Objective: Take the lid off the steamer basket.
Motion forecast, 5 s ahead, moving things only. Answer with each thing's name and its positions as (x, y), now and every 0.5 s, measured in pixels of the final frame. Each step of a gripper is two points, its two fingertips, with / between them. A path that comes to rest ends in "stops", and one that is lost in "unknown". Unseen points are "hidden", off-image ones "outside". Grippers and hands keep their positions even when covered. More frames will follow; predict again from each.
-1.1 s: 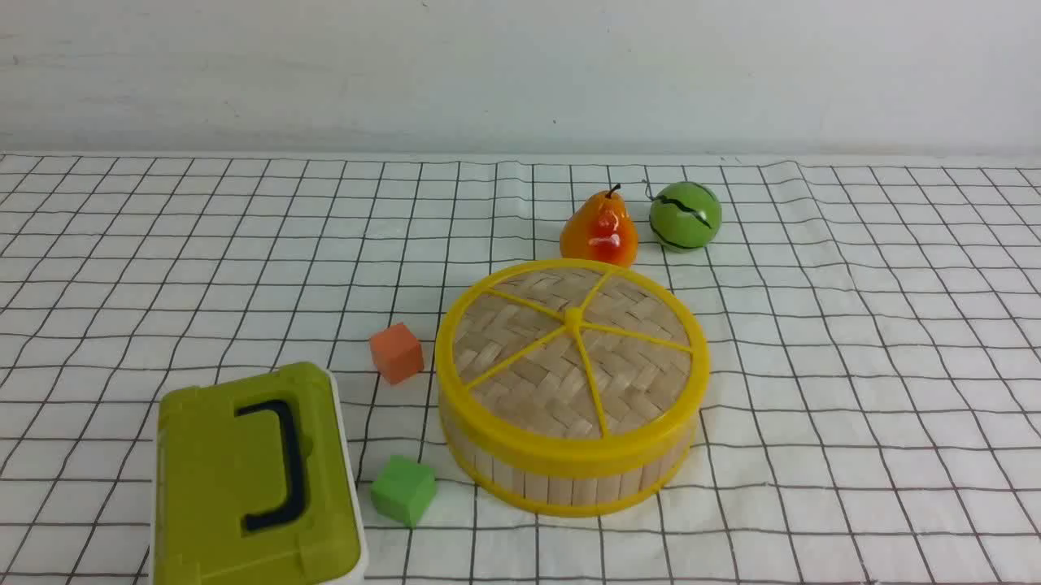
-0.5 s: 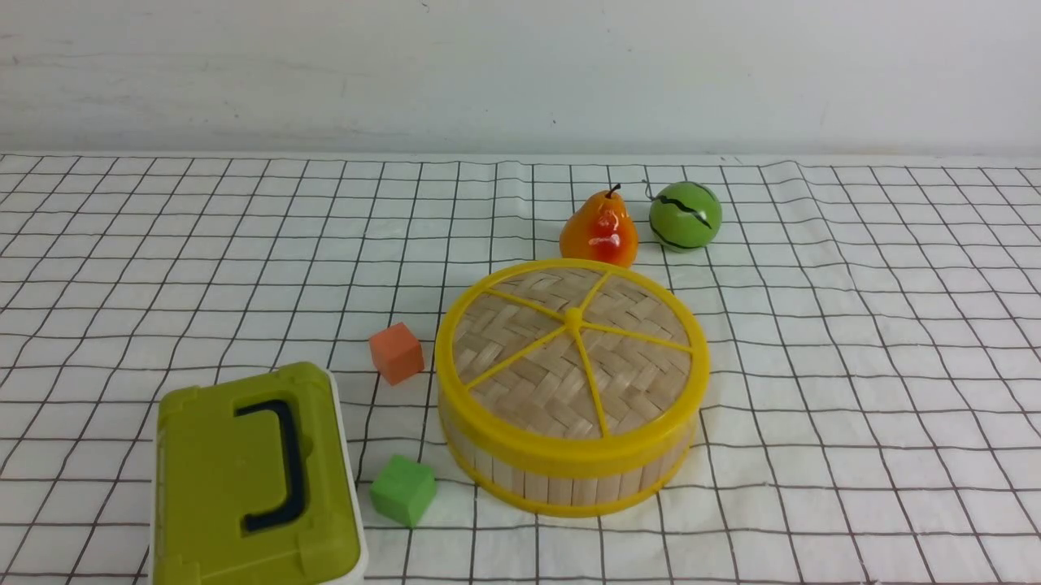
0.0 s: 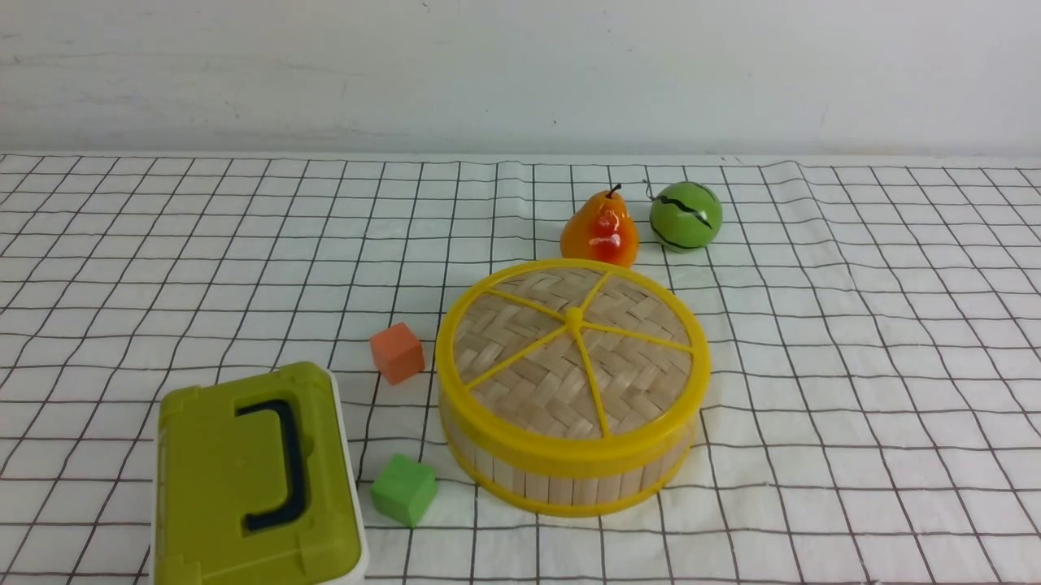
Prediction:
yellow-rimmed woven steamer lid: (573, 354) (573, 354) (573, 354) (573, 354) (573, 354) (573, 354) (573, 354) (751, 272) (901, 231) (865, 327) (841, 392)
robot's right gripper: outside outside outside outside (773, 259)/(776, 257) (565, 283)/(609, 262) (549, 321)/(583, 306) (597, 245)/(610, 239) (1006, 238)/(1025, 237) (873, 335)/(888, 335) (827, 351)/(862, 349)

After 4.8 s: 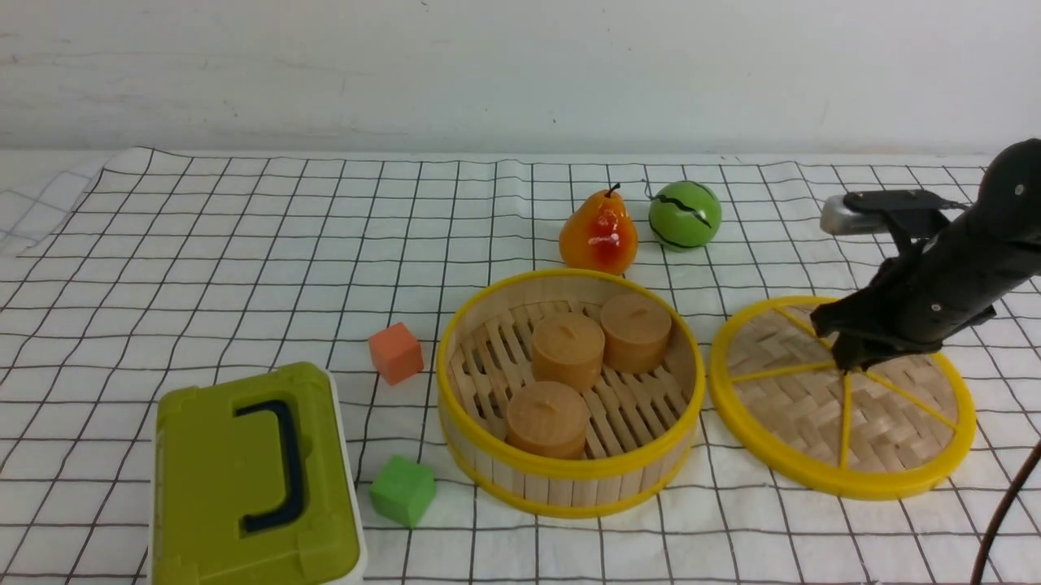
robot's right gripper: (835, 357)/(855, 356) (912, 244)/(933, 242) outside outside outside outside outside stops

